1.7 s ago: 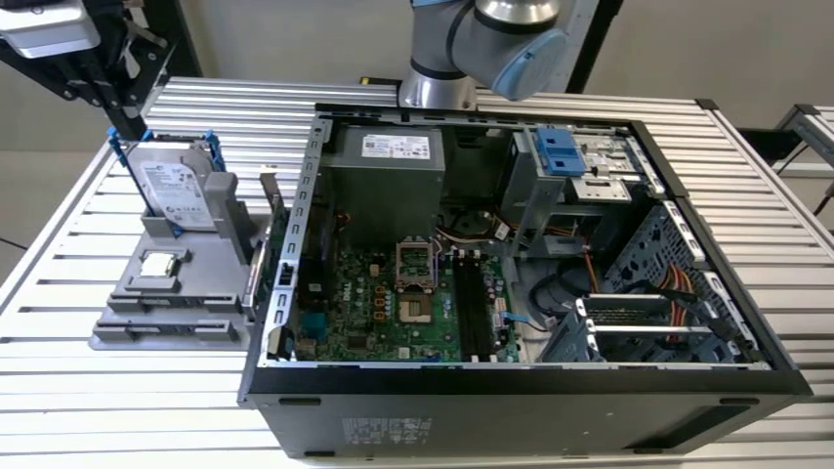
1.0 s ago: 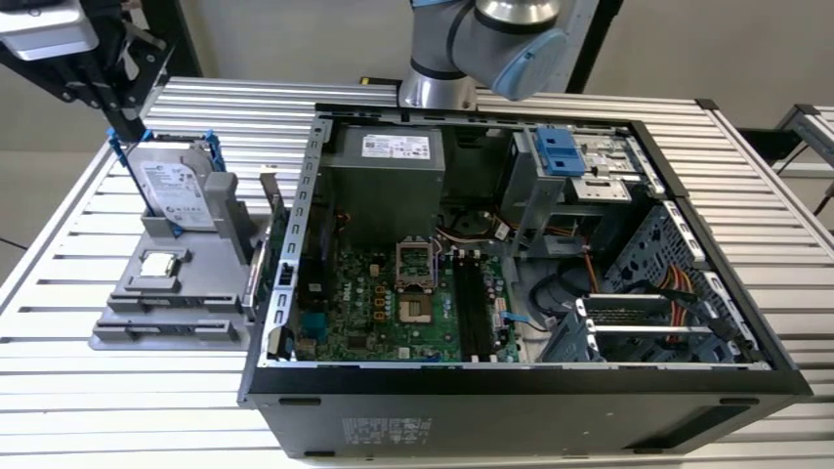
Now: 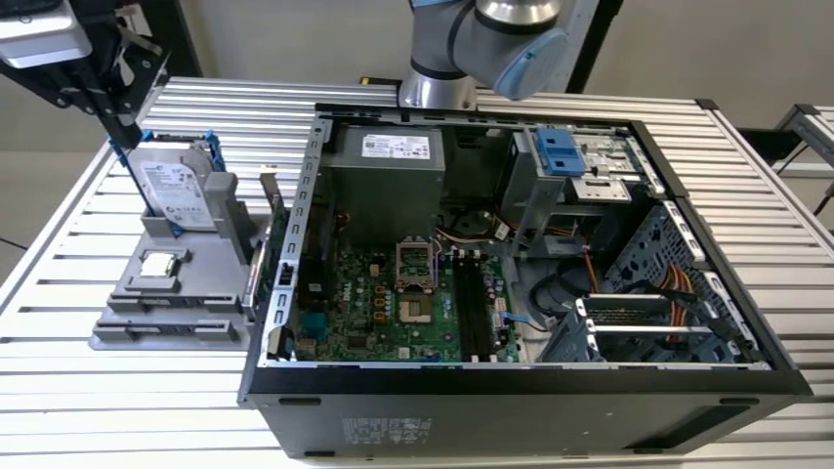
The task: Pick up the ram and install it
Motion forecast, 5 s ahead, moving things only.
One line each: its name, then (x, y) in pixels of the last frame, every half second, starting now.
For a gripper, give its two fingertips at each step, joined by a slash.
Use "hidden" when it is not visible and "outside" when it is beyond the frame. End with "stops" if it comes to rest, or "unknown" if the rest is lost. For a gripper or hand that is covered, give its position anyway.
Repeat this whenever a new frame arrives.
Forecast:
gripper: (131, 141)/(131, 141) (128, 144)/(128, 144) (123, 147)/(123, 147) (119, 150)/(119, 150) (114, 153)/(114, 153) (109, 155)/(109, 155) (104, 158)/(104, 158) (100, 161)/(100, 161) (96, 164)/(96, 164) (93, 168)/(93, 168) (90, 171)/(90, 171)

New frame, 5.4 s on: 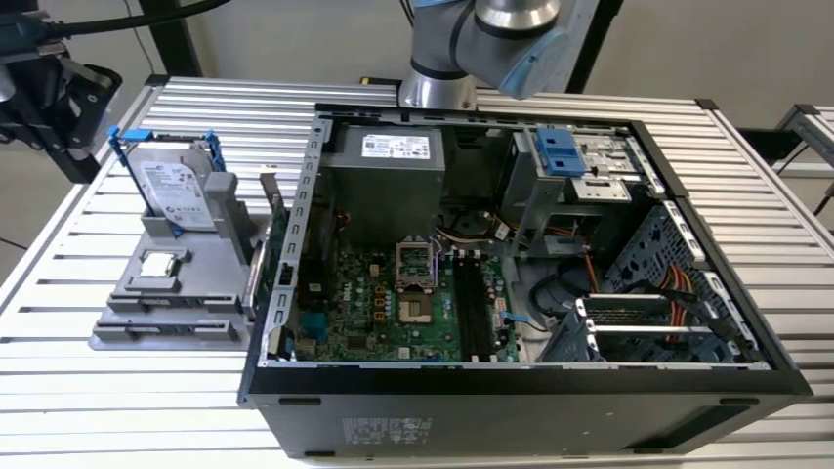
gripper: (87, 174)/(87, 174) (85, 177)/(85, 177) (82, 180)/(82, 180) (81, 182)/(81, 182) (79, 184)/(79, 184) (77, 187)/(77, 187) (75, 190)/(75, 190) (73, 193)/(73, 193) stops

